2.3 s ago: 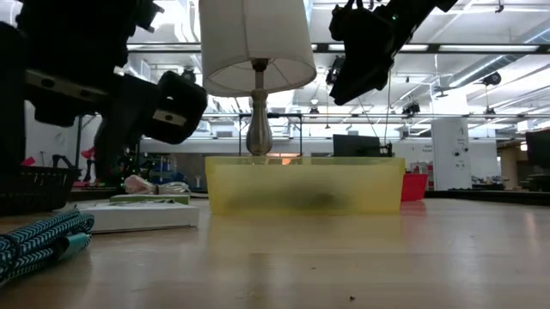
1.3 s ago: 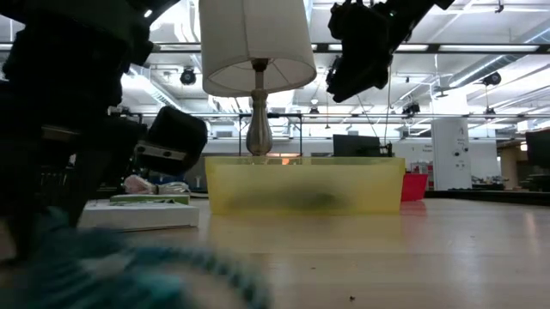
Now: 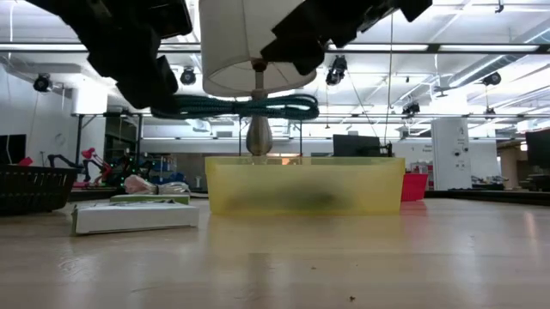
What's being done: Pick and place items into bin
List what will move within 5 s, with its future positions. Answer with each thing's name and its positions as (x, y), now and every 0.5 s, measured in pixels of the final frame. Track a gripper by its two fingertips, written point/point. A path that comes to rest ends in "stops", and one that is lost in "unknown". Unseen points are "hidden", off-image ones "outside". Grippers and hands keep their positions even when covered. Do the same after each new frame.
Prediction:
teal braided cable bundle: (236, 106) (247, 91) (251, 80) (251, 69) (287, 101) (312, 183) (316, 201) stops
flat white and green box: (135, 216) (135, 216) (135, 216) (135, 216) (135, 216) (135, 216) (135, 216) (135, 216) (135, 216) (140, 216) (148, 216)
robot's left gripper: (177, 105)/(176, 104) (189, 93)/(189, 92) (198, 82)/(197, 80) (198, 72)/(197, 70) (200, 78)/(192, 61) (201, 80)/(191, 60) (179, 111)/(157, 99) (168, 161)/(137, 160) (176, 167)/(146, 167) (186, 166)/(157, 169) (197, 186)/(168, 190)
robot's right gripper: (273, 35)/(263, 54) (283, 63)/(268, 83) (288, 83)/(278, 95) (291, 91)/(291, 92) (319, 122)/(319, 122) (322, 127)/(323, 129) stops

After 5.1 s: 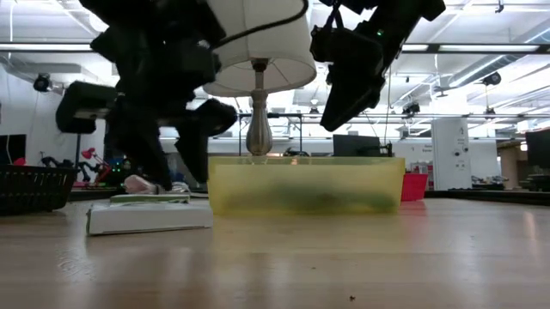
flat white and green box: (150, 216) (150, 216) (156, 217) (165, 218) (173, 218) (178, 219) (162, 221) (139, 221) stops
robot's left gripper: (204, 177)/(176, 181) (210, 170)/(181, 175) (207, 201)/(174, 208) (225, 187)/(194, 194) (222, 190)/(192, 198) (221, 214)/(196, 221) (184, 222)/(177, 223) (178, 200)/(169, 200) (188, 193)/(162, 193) (184, 218)/(162, 219) (178, 216)/(175, 216)

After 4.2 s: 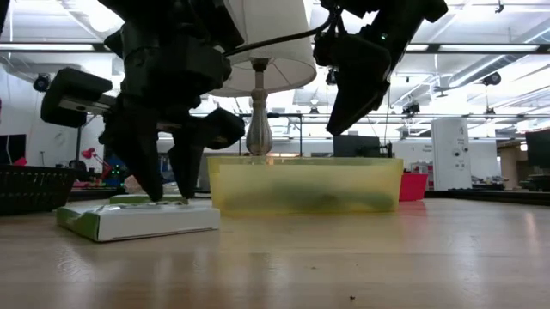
teal braided cable bundle: (315, 201) (312, 201) (309, 201) (305, 201) stops
flat white and green box: (137, 221) (137, 221) (129, 207) (97, 132) (81, 118) (66, 121) (34, 137) (25, 152) (21, 173) (19, 191) hidden
translucent yellow bin: (305, 185) (301, 185) (297, 185) (293, 185) stops
robot's left gripper: (189, 196)/(166, 196) (185, 217)/(166, 218) (168, 200)/(167, 200) (146, 126)/(145, 126) (103, 118)/(103, 118) (58, 115)/(58, 115) (18, 118)/(19, 118) outside outside outside (75, 98)/(87, 100)
robot's right gripper: (330, 133)/(332, 135) (330, 133)/(332, 135) (331, 134)/(332, 135) (331, 134)/(333, 135) (326, 131)/(326, 132) (312, 126)/(313, 127) (312, 128)/(313, 129) (312, 128)/(313, 128) (312, 128)/(313, 129) (312, 128)/(313, 128) (302, 120)/(303, 121)

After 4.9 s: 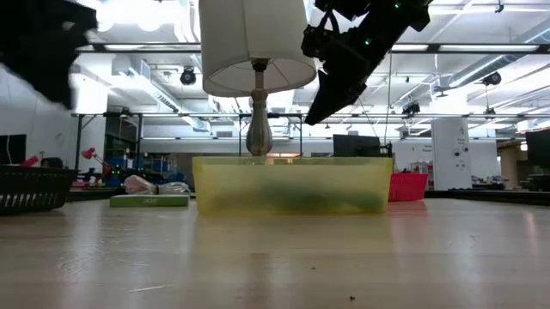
flat green-sided box: (150, 201) (150, 201) (150, 201) (150, 201) (158, 201) (156, 199) (156, 187) (123, 148) (73, 123) (53, 135) (33, 147)
robot's left gripper: (53, 107)/(66, 110) (119, 100)/(127, 96) (138, 150)/(134, 151) (146, 185)/(143, 190) (151, 201)/(149, 204) (145, 213)/(145, 213) (154, 180)/(154, 180) (133, 134)/(133, 134) (93, 115)/(93, 115) (50, 122)/(50, 122) (7, 137)/(7, 137)
robot's right gripper: (308, 125)/(309, 125) (286, 104)/(288, 106) (284, 102)/(286, 104) (284, 102)/(287, 105) (285, 103)/(287, 105) (286, 105)/(288, 107) (286, 106)/(288, 107) (287, 106)/(288, 107) (287, 107)/(289, 108) (290, 110)/(291, 111) (291, 112)/(292, 113)

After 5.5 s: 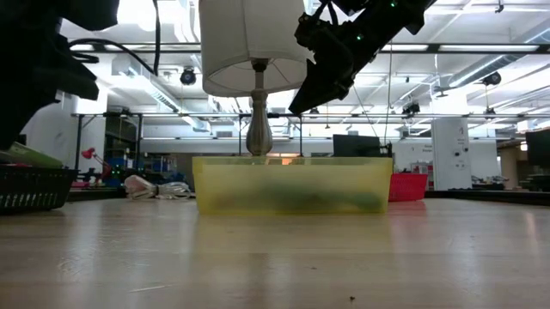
robot's left gripper: (1, 147)/(1, 147) outside/(12, 150) (175, 93)/(178, 89) (210, 25)/(210, 25) (157, 24)/(157, 24) (125, 30)/(125, 30) (125, 40)/(125, 40) (127, 50)/(127, 50) (127, 63)/(127, 63) (126, 66)/(126, 66) (124, 69)/(124, 69)
robot's right gripper: (291, 112)/(292, 112) (291, 112)/(292, 112) (291, 111)/(292, 111) (289, 107)/(290, 108) (305, 61)/(306, 64) (330, 63)/(330, 67) (366, 62)/(365, 64) (406, 61)/(406, 61) (428, 54)/(428, 54) (437, 67)/(437, 67) (437, 68)/(437, 68)

